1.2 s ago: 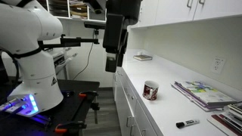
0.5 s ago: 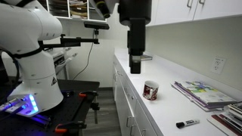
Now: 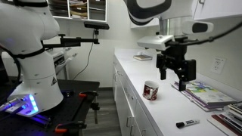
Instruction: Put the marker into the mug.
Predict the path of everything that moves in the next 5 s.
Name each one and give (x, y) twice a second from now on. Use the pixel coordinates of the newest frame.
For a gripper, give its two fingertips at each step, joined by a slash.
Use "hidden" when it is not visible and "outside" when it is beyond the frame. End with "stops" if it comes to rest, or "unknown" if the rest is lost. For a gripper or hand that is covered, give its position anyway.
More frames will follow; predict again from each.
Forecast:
black and white marker: (188, 123) (188, 123) (188, 123) (188, 123) (188, 123) (187, 122) (175, 105) (165, 91) (162, 86) (159, 80) (155, 77)
gripper: (180, 90)/(163, 80) (194, 107)/(175, 95) (196, 123)/(178, 109) (192, 125)/(178, 114) (189, 126)/(183, 121) (190, 125)/(186, 122) (182, 111)/(178, 109) (164, 92)/(161, 90) (163, 88)/(160, 87) (162, 80)/(158, 79) (155, 77)/(152, 76)

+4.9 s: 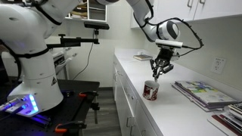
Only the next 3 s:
black and white marker: (155, 77) (150, 79) (152, 85) (156, 88) (159, 88) stops
red and white patterned mug: (151, 91) (151, 91) (152, 90) (155, 90) (159, 90) stops
gripper: (157, 78)/(154, 77) (151, 78)/(148, 76) (152, 84)/(149, 83) (157, 87)/(154, 86) (161, 87)/(158, 86) (168, 83)/(157, 81) (170, 76)/(155, 72)

